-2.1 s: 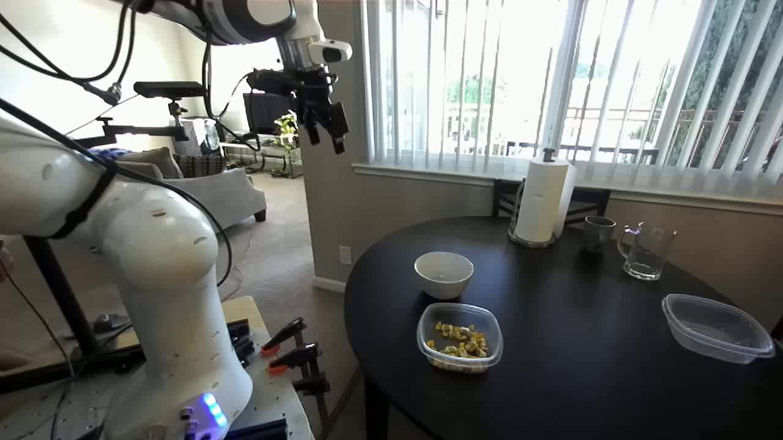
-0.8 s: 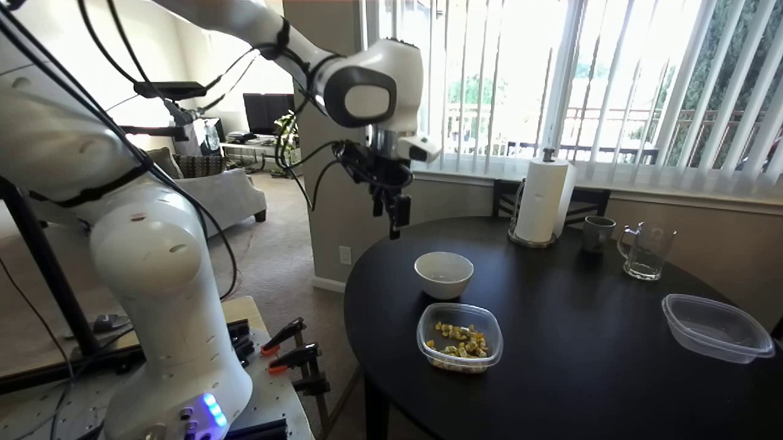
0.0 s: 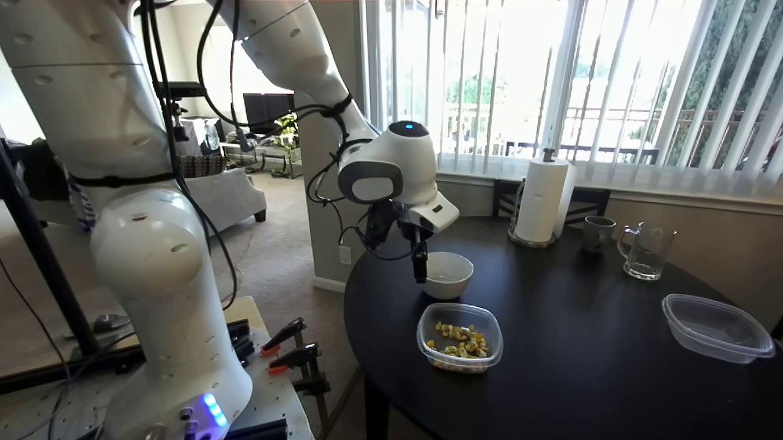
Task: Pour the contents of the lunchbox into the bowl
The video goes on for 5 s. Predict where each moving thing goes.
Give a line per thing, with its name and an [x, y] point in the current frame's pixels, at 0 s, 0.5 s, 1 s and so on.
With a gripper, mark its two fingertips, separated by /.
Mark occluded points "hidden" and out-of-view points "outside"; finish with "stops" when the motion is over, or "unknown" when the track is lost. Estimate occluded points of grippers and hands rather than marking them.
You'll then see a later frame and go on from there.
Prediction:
clear plastic lunchbox with candies: [459, 339] [459, 339] [459, 339] [459, 339] [459, 339] [464, 342] [461, 339] [451, 333] [434, 297] [414, 250] [418, 225]
gold wrapped candy: [462, 348] [462, 348] [462, 348] [462, 348] [462, 348] [467, 352] [465, 353] [456, 351] [438, 317] [418, 270] [422, 244]
gripper: [421, 281]/[419, 255] [423, 282]/[422, 255] [448, 296]/[453, 268] [467, 319]/[476, 293] [477, 321]/[484, 304] [483, 321]/[485, 316] [483, 321]/[484, 317] [474, 308]/[476, 304] [447, 257]/[449, 254] [426, 215]/[428, 211] [432, 194]/[433, 189]

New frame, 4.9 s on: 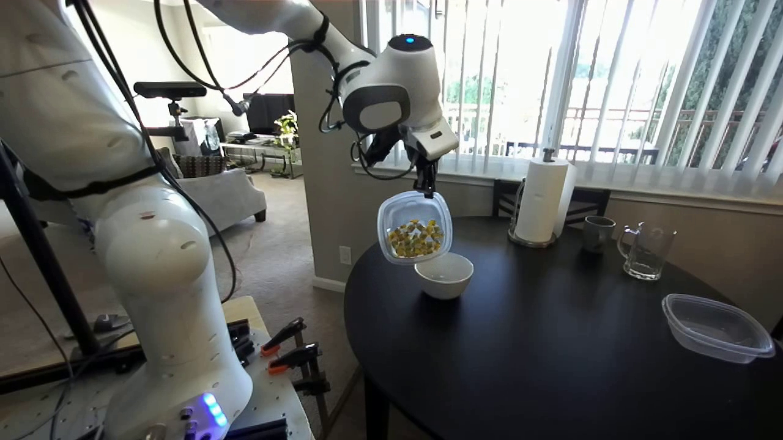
clear plastic lunchbox with candies: [415, 227] [428, 219] [438, 215] [444, 212] [461, 216] [473, 225] [477, 225] [470, 226] [462, 229] [457, 224] [456, 217]
gold wrapped candy: [418, 247] [431, 236] [442, 233] [448, 230] [465, 238] [481, 259] [500, 306] [517, 313] stops
gripper: [429, 198]/[430, 193] [442, 189]/[444, 185] [451, 189]/[453, 184] [456, 184]/[457, 179] [475, 192]/[477, 187] [486, 200]/[488, 195] [490, 199]/[492, 194] [483, 203]/[484, 198] [471, 204]/[472, 199] [467, 200]/[468, 194] [464, 190]/[465, 185]

